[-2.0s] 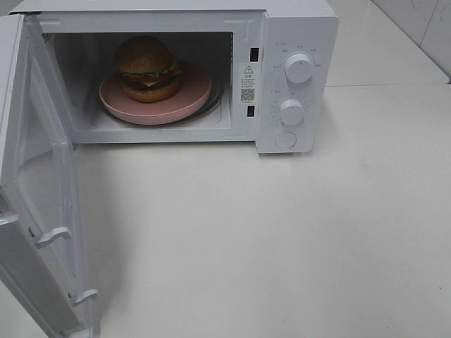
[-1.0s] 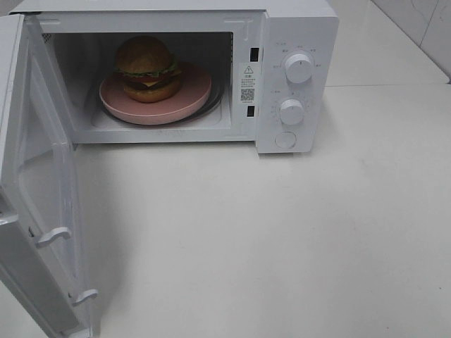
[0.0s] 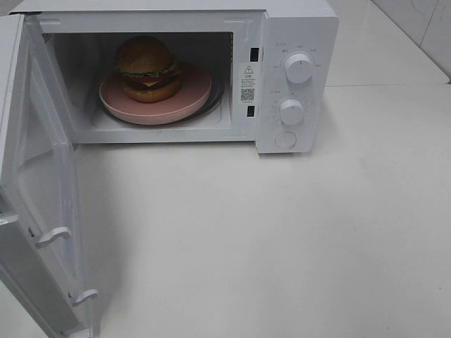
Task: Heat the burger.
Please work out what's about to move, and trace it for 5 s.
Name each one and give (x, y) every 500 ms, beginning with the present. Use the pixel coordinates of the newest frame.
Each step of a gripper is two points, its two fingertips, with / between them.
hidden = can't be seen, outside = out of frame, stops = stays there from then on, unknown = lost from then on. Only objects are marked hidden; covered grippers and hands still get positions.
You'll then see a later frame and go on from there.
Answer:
white microwave door: (41, 173) (41, 173) (41, 173) (41, 173) (41, 173) (41, 173) (44, 172) (48, 170) (79, 157) (114, 140) (134, 124)
left gripper: outside outside outside outside outside outside outside outside (29, 119)/(31, 126) (62, 95)/(65, 104) (101, 79)/(105, 87)

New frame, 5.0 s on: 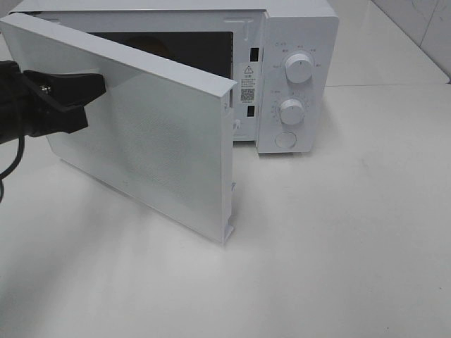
white microwave door: (134, 124) (143, 105) (144, 93) (143, 88) stops
left gripper: (101, 79)/(105, 87) (161, 69)/(163, 77) (186, 56)/(190, 63) (213, 50)/(217, 56) (235, 46)/(239, 51) (228, 51)/(233, 55) (254, 99)/(259, 104) (259, 157)/(263, 163) (189, 181)/(201, 188) (19, 158)/(89, 174) (0, 135)/(21, 146)

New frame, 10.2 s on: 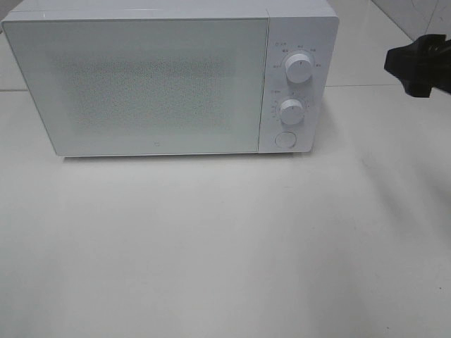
right gripper: (386, 61)/(420, 42) (369, 81)/(393, 73) (349, 93)/(365, 92) (326, 105)/(349, 106) (303, 118)/(335, 118) (284, 128)/(324, 127) (280, 123)/(323, 123) (268, 113)/(319, 113) (264, 110)/(314, 110) (272, 110)/(309, 110) (279, 110)/(304, 110)

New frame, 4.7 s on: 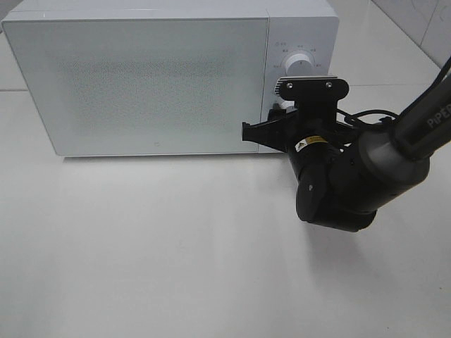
right gripper: (277, 110)/(305, 110) (280, 110)/(304, 110) (281, 105)/(302, 117) (287, 101)/(296, 122) (290, 100)/(292, 123) (292, 100)/(289, 123) (293, 101)/(290, 125) (292, 103)/(293, 129) (291, 104)/(296, 132) (275, 137)/(286, 144) (264, 190)/(278, 165)

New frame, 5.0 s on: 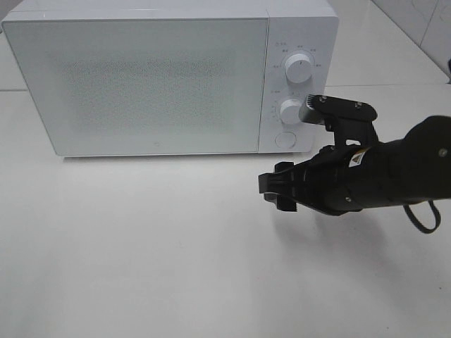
right gripper: (267, 194)/(280, 168) (306, 209)/(320, 174) (367, 191)/(377, 173) outside outside outside outside outside outside (431, 100)/(446, 84) (400, 92)/(433, 74)

